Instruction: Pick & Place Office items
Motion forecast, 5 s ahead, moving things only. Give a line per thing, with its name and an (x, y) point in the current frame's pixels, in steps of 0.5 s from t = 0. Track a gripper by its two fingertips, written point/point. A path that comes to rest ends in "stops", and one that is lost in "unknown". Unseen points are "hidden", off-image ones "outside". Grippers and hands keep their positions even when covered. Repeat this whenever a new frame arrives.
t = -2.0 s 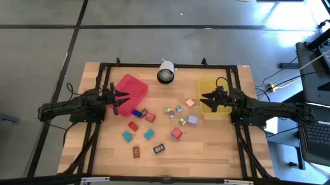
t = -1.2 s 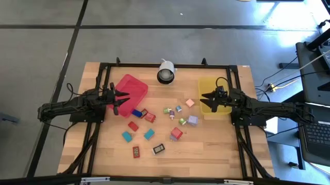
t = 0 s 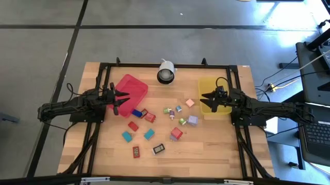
robot's left gripper: (130, 94)/(130, 98) (130, 94)/(130, 98) (129, 94)/(130, 98) (130, 94)/(130, 98) (129, 94)/(130, 98) (130, 94)/(130, 98) (129, 94)/(130, 98) (129, 92)/(130, 96) (127, 87)/(128, 90) stops
robot's right gripper: (200, 100)/(201, 95) (200, 100)/(201, 95) (200, 100)/(201, 95) (200, 100)/(201, 95) (200, 100)/(201, 95) (200, 99)/(202, 95) (200, 97)/(202, 92) (201, 91)/(205, 84) (202, 91)/(205, 83) (198, 86)/(203, 79) (189, 88)/(195, 82)

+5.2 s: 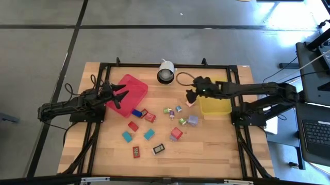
light pink cube: (190, 103) hidden hidden hidden hidden hidden hidden hidden hidden (200, 117) (200, 117)
robot's right gripper: (186, 91)/(192, 86) (187, 98)/(193, 93) (187, 103)/(193, 97) (189, 104)/(195, 98) (196, 107)/(198, 99) (196, 108)/(199, 100) (192, 109)/(194, 101) (191, 107)/(192, 102) (192, 106)/(195, 98) (194, 108)/(198, 100) (192, 113)/(195, 105)

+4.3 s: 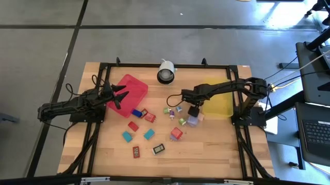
robot's right gripper: (195, 109)/(198, 101) (191, 106)/(195, 98) (192, 115)/(194, 107) (189, 121)/(190, 112) (189, 126)/(191, 115) (192, 127)/(195, 116) (191, 126)/(194, 116) (193, 125)/(194, 117) (197, 110)/(199, 103) (210, 87)/(214, 82) (214, 89)/(220, 84)

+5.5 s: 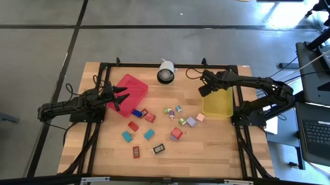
robot's right gripper: (207, 89)/(213, 86) (210, 85)/(216, 83) (211, 90)/(217, 88) (208, 89)/(217, 85) (191, 98)/(199, 93) (189, 116)/(195, 110) (188, 122)/(194, 116) (189, 124)/(195, 117) (191, 124)/(195, 120) (190, 117)/(192, 114) (209, 96)/(211, 92)

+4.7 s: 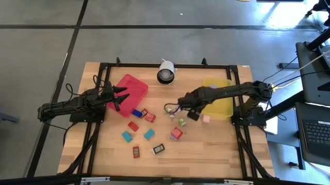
robot's right gripper: (198, 106)/(200, 102) (218, 93)/(222, 91) (221, 93)/(225, 91) (221, 88)/(224, 87) (222, 89)/(226, 88) (222, 89)/(229, 86) (214, 90)/(223, 87) (207, 112)/(215, 109) (202, 121)/(211, 122) (201, 123)/(210, 123) (202, 120)/(211, 120)

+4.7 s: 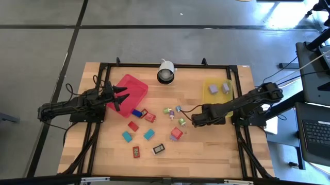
robot's right gripper: (201, 121)/(210, 121) (201, 119)/(210, 119) (203, 120)/(209, 119) (194, 119)/(200, 116) (193, 92)/(200, 89) (213, 87)/(219, 85) (217, 88)/(223, 86) (213, 88)/(219, 87) (210, 87)/(217, 85) (207, 85)/(216, 82) (179, 100)/(185, 96)

